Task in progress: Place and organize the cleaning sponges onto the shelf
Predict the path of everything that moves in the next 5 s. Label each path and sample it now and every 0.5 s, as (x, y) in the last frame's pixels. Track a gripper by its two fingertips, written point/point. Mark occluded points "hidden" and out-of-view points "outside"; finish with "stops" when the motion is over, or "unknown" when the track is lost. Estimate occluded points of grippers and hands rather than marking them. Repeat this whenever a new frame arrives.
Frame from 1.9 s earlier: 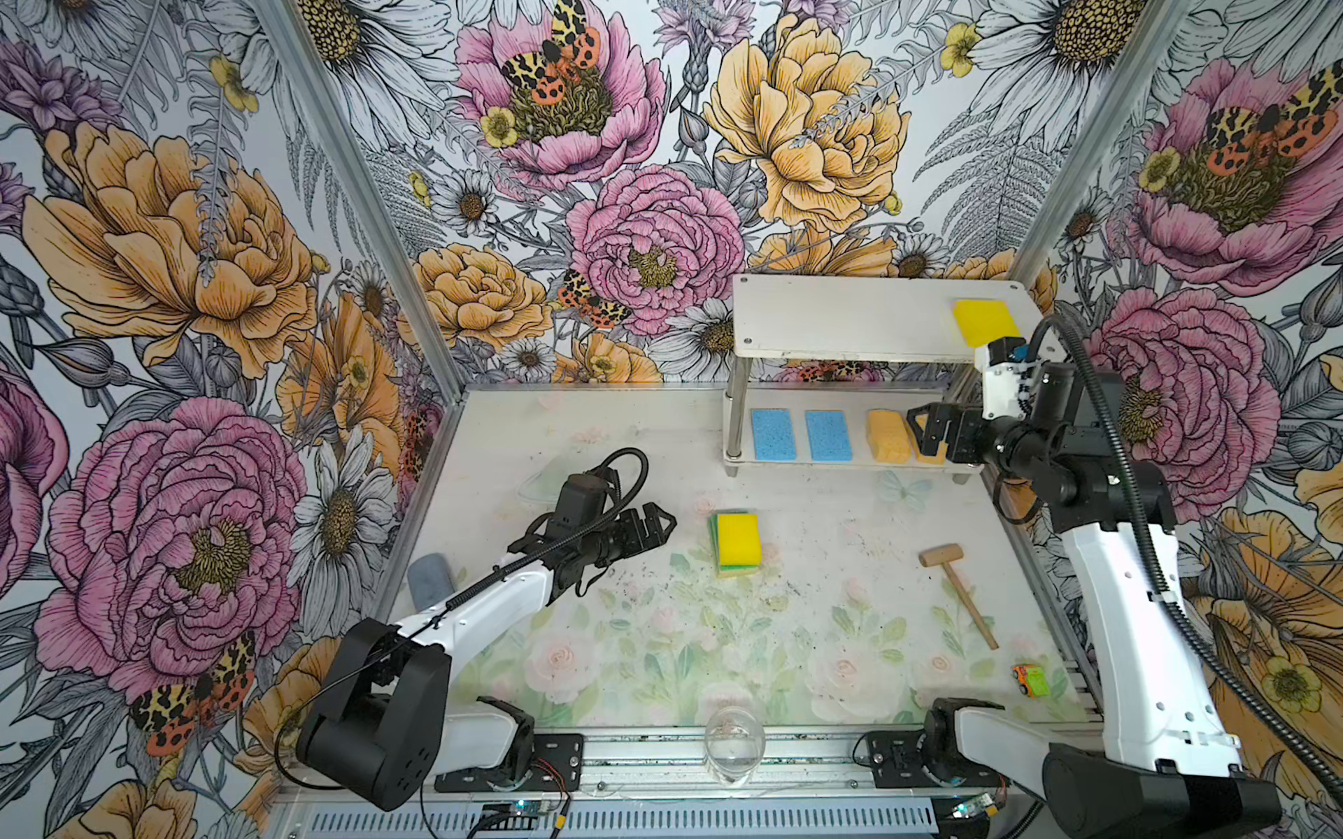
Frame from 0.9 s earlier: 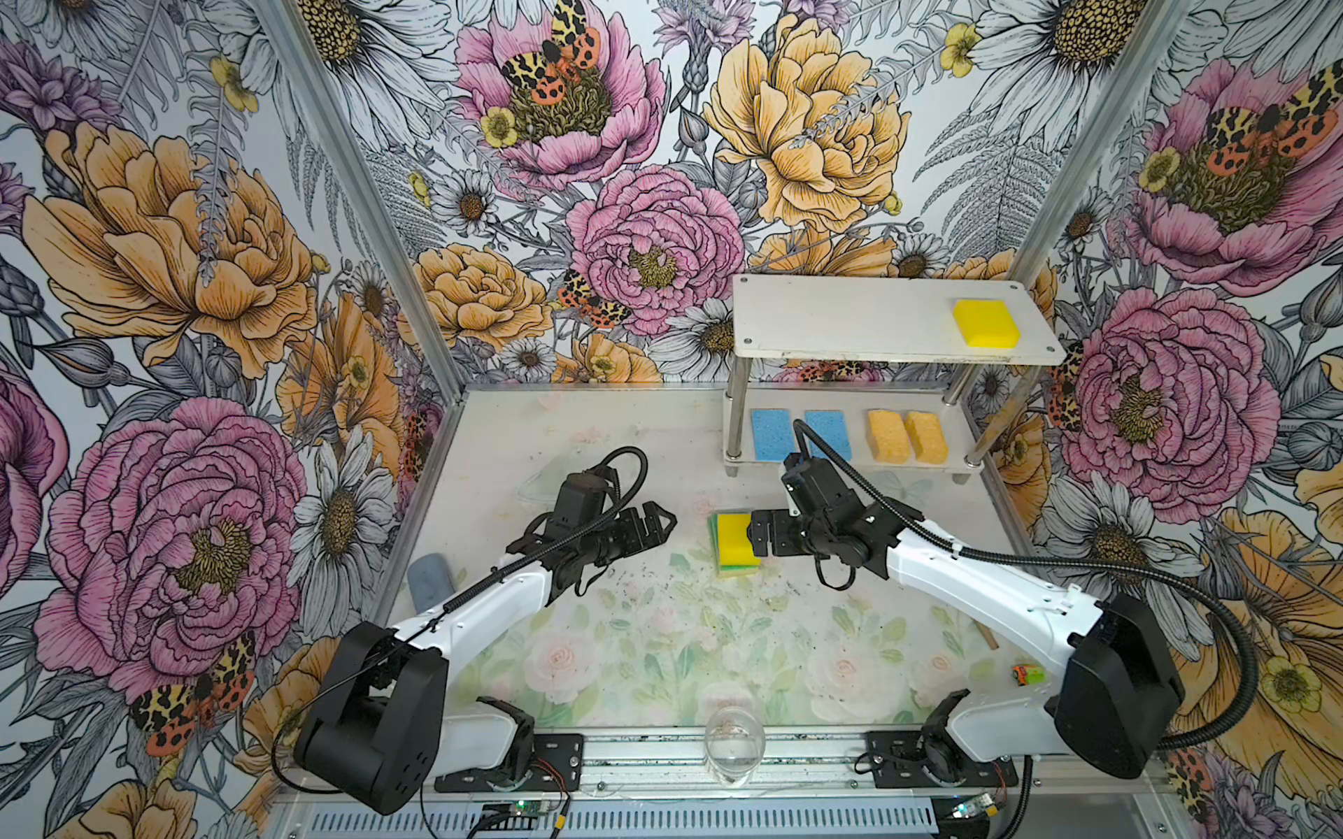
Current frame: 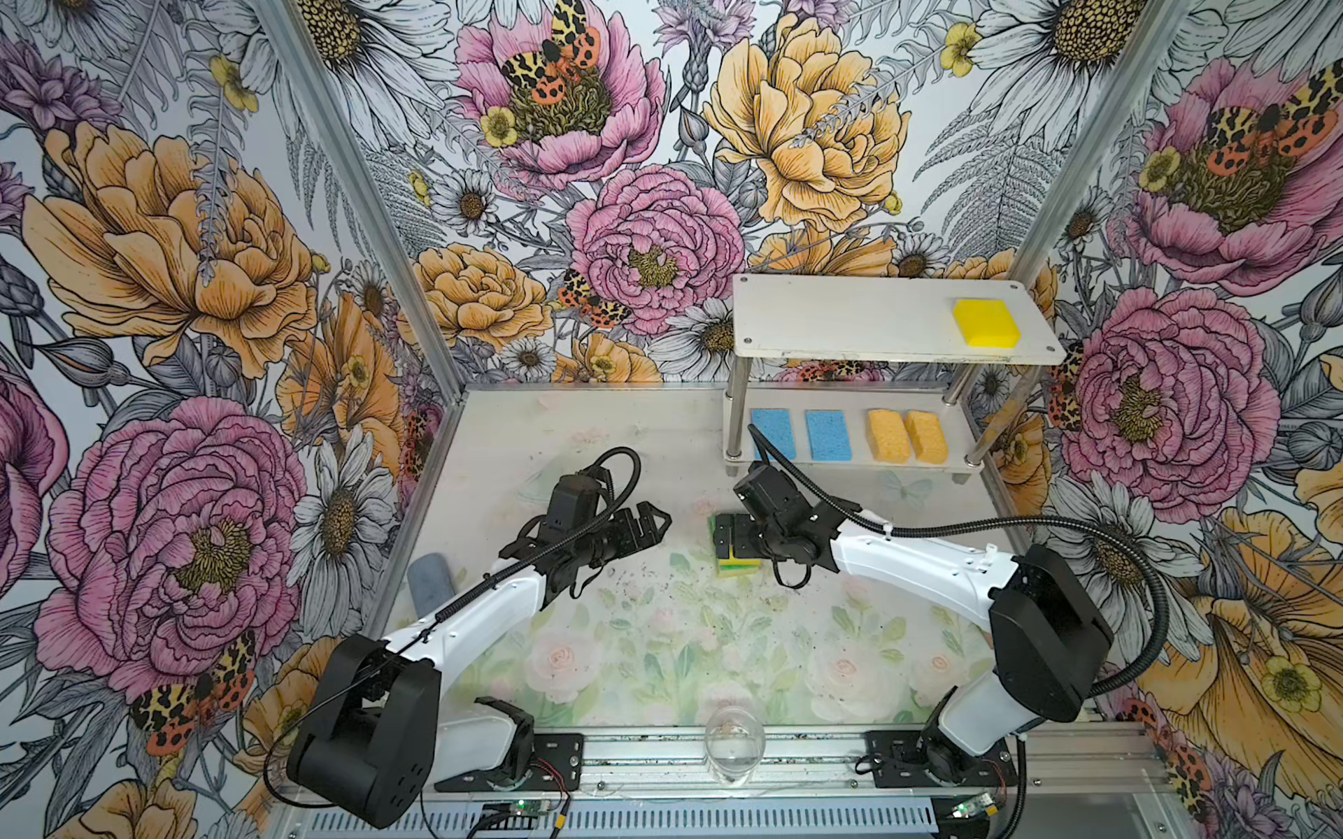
yellow sponge: (739, 539) (739, 539) (739, 539) (739, 539) (734, 539) (734, 533) (746, 513) (775, 478) (859, 400) (951, 327) (959, 305)
robot's right gripper: (715, 537)/(768, 537) (710, 544)/(762, 543) (716, 545)/(764, 543) (715, 549)/(753, 545) (720, 548)/(749, 545) (722, 546)/(750, 542) (735, 531)/(762, 527) (758, 496)/(786, 491) (840, 423)/(871, 419) (933, 344)/(973, 343) (935, 319)/(969, 321)

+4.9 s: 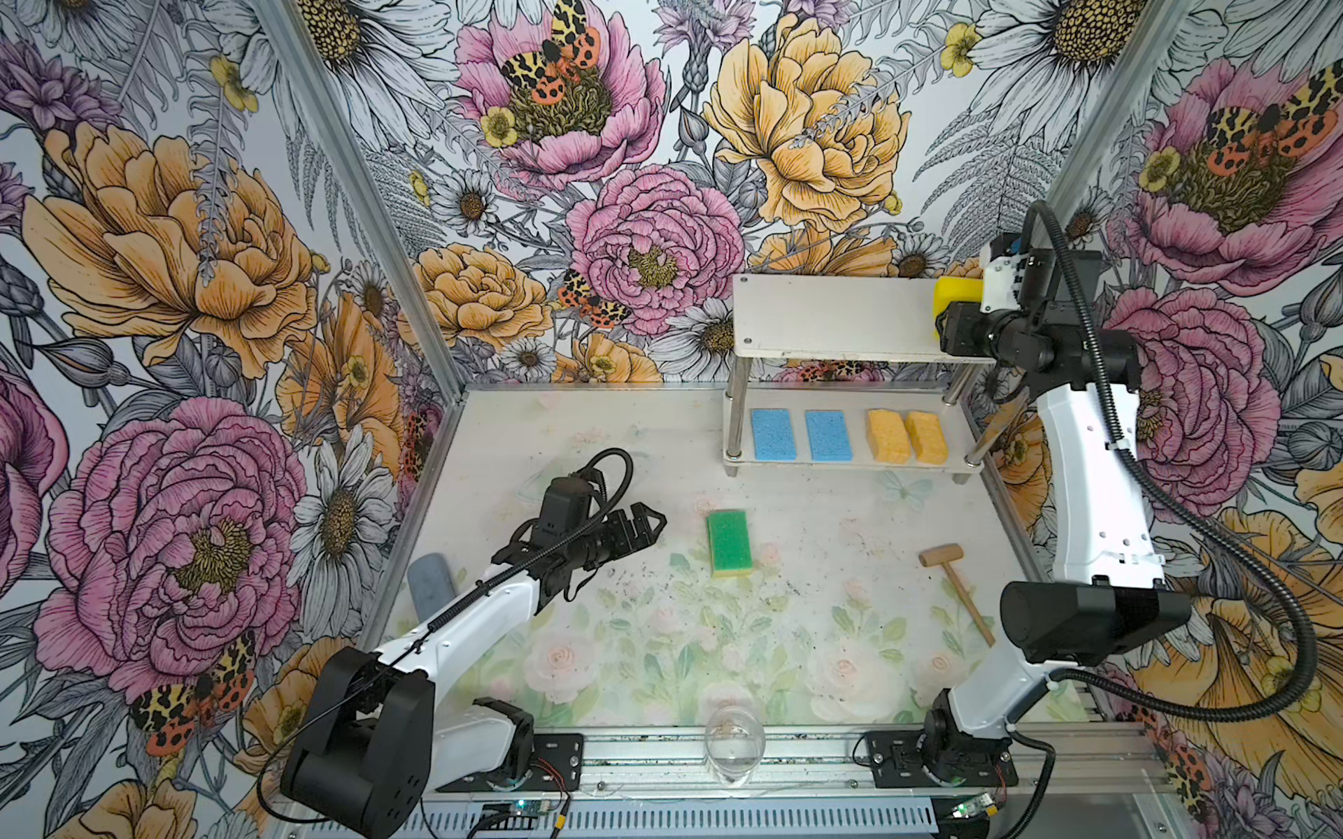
yellow sponge: (963, 304) (945, 308) (938, 317) stops
robot's right gripper: (939, 320)/(975, 321) (927, 324)/(960, 326) (920, 330)/(954, 332) (916, 329)/(957, 331) (916, 321)/(961, 324) (913, 325)/(957, 327) (911, 326)/(957, 328) (911, 323)/(960, 326) (911, 321)/(961, 324) (923, 299)/(976, 302) (898, 329)/(951, 330)

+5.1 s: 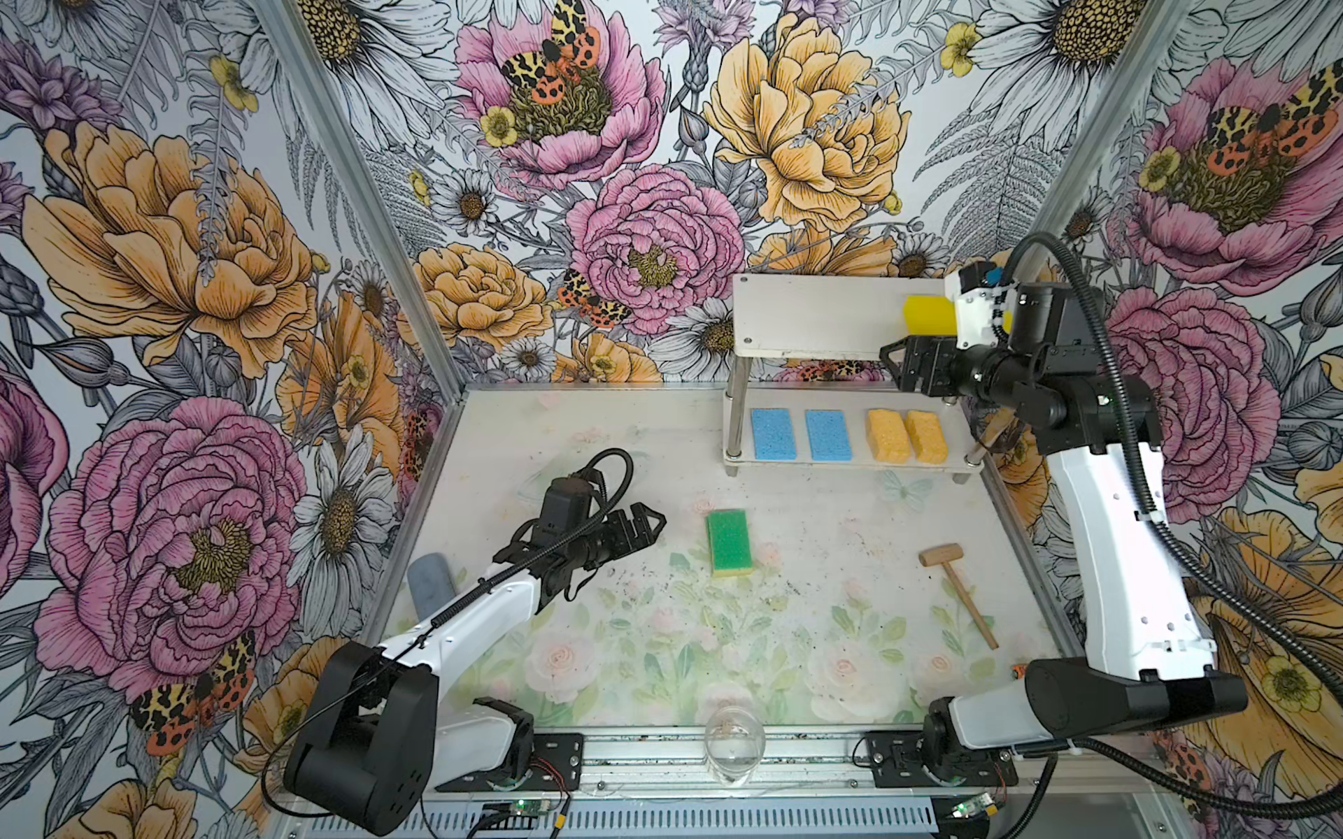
robot's right gripper: (884, 353)/(935, 353) (845, 446)/(892, 449) (755, 507)/(803, 504) (729, 538)/(779, 531) (725, 546)/(775, 540) (718, 549)/(768, 543) (707, 556)/(757, 549) (710, 556)/(760, 549) (707, 564)/(750, 556) stops

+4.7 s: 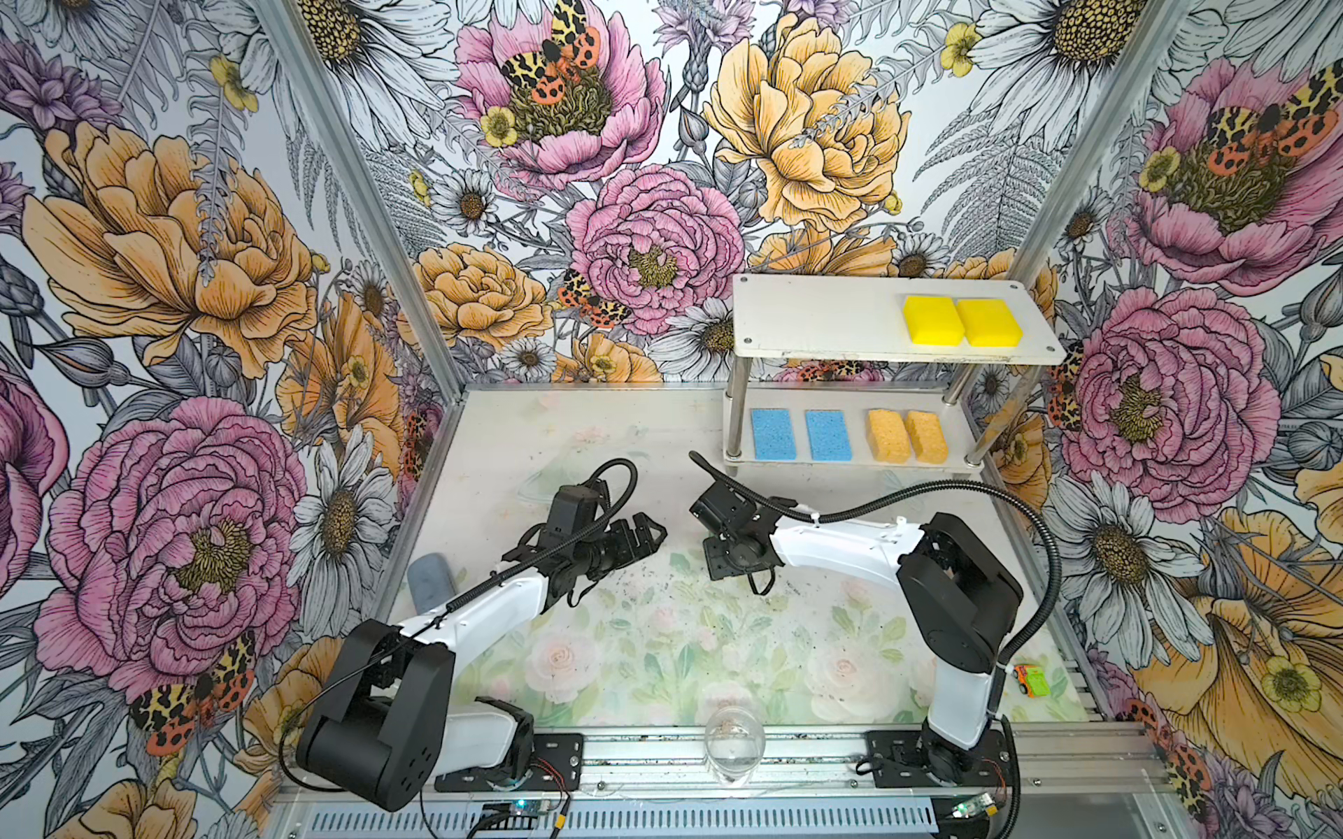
green scouring sponge: hidden hidden (734, 514) (745, 491) (768, 450) (801, 399) (842, 345) (885, 302) (901, 284) (891, 283) (878, 291)
robot's right gripper: (715, 562)/(746, 555) (719, 558)/(746, 551) (724, 543)/(749, 537) (740, 527)/(765, 520) (759, 482)/(784, 473) (791, 441)/(818, 431) (828, 386)/(858, 377) (873, 341)/(906, 334) (884, 319)/(916, 313) (870, 321)/(899, 315) (859, 324)/(890, 319)

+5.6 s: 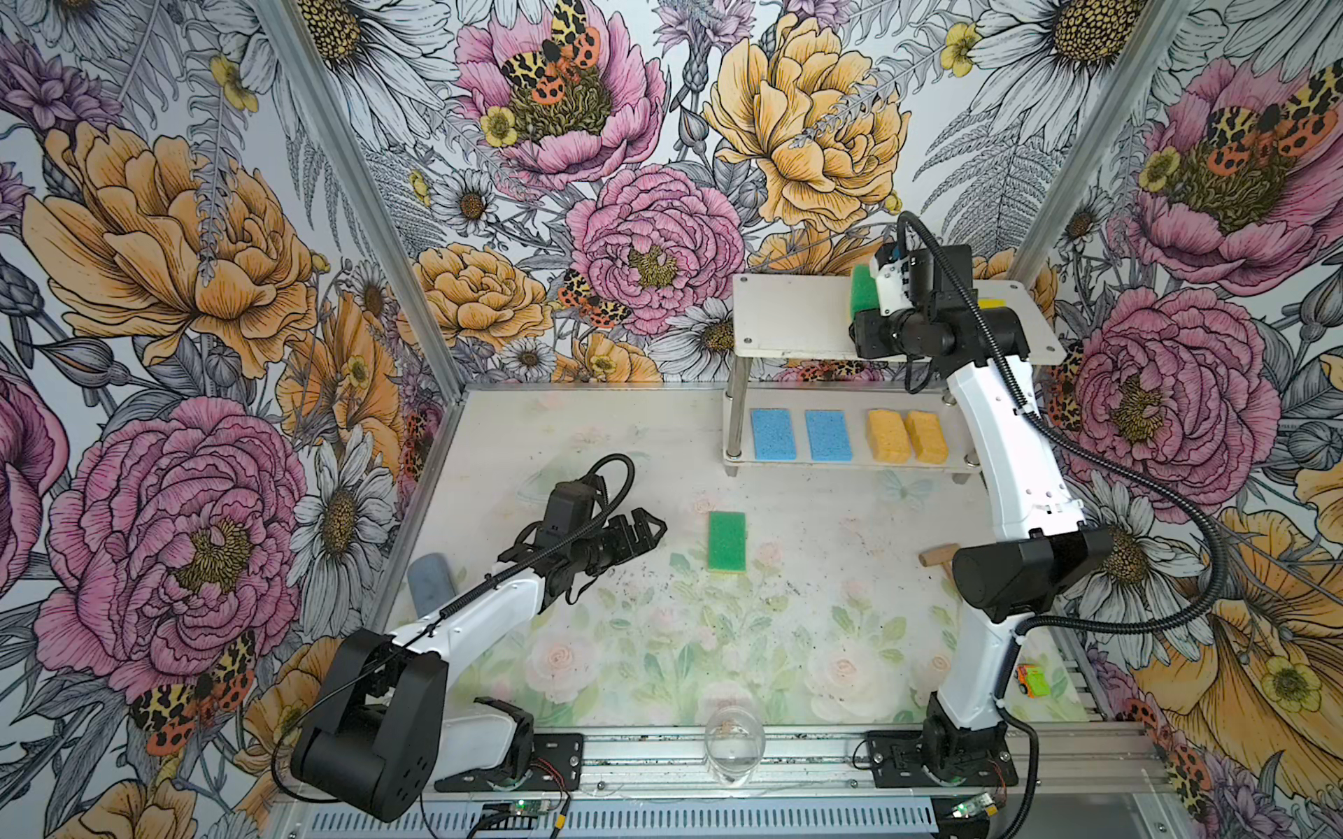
robot's right gripper: (852, 331)/(884, 325) (850, 332)/(886, 325) (850, 333)/(890, 325) (851, 334)/(892, 325) (850, 334)/(895, 324) (849, 331)/(898, 321) (853, 322)/(905, 312) (889, 314)/(953, 311) (871, 401)/(930, 405) (816, 483)/(868, 492) (778, 511)/(830, 521)

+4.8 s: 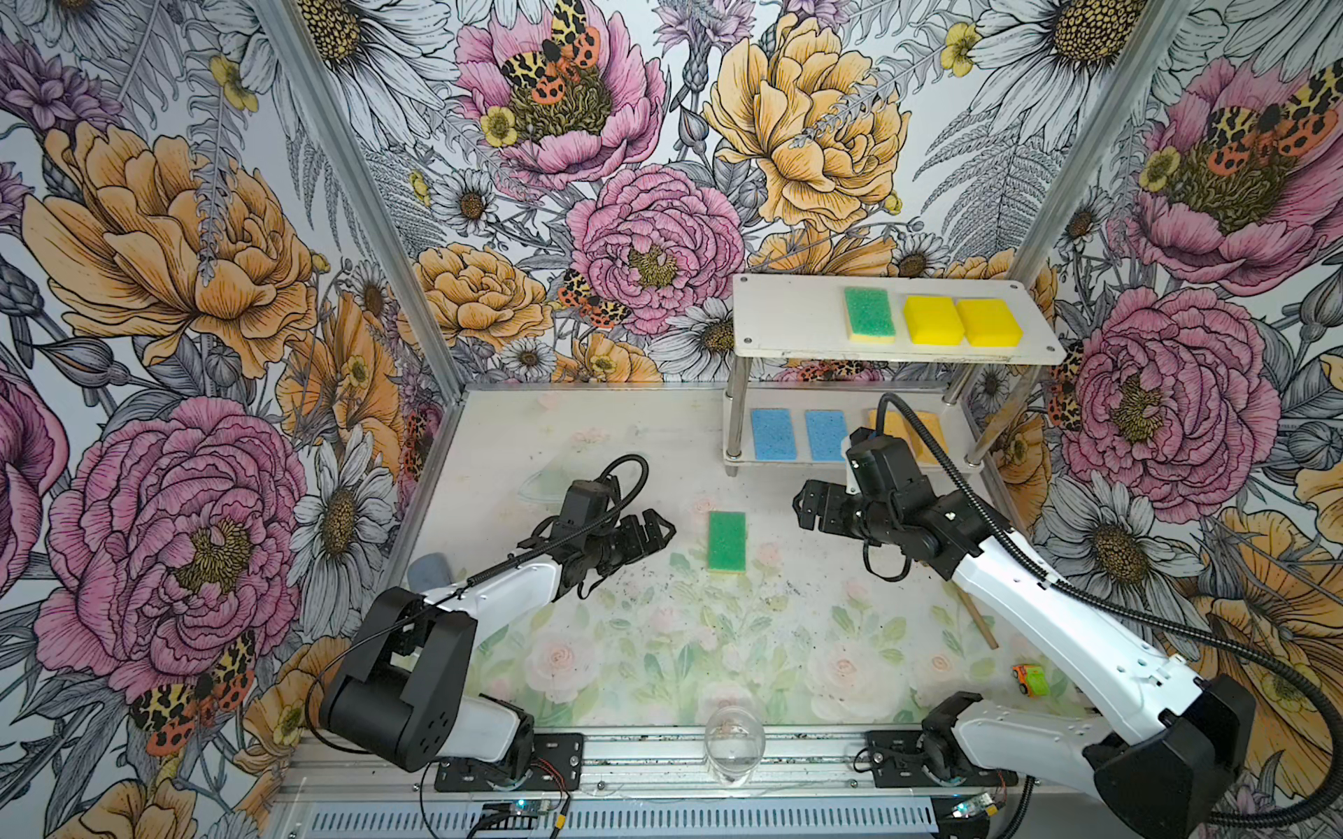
robot's left gripper: (636, 550)/(674, 530) (633, 549)/(672, 529) (623, 555)/(662, 534) (615, 561)/(653, 538) stops
robot's right gripper: (795, 502)/(848, 512) (758, 520)/(810, 529) (738, 530)/(787, 545) (715, 537)/(763, 548) (698, 547)/(749, 552) (697, 551)/(749, 554) (697, 552)/(748, 554) (704, 554)/(749, 554) (708, 553)/(749, 552) (714, 551)/(745, 551) (720, 548)/(741, 546)

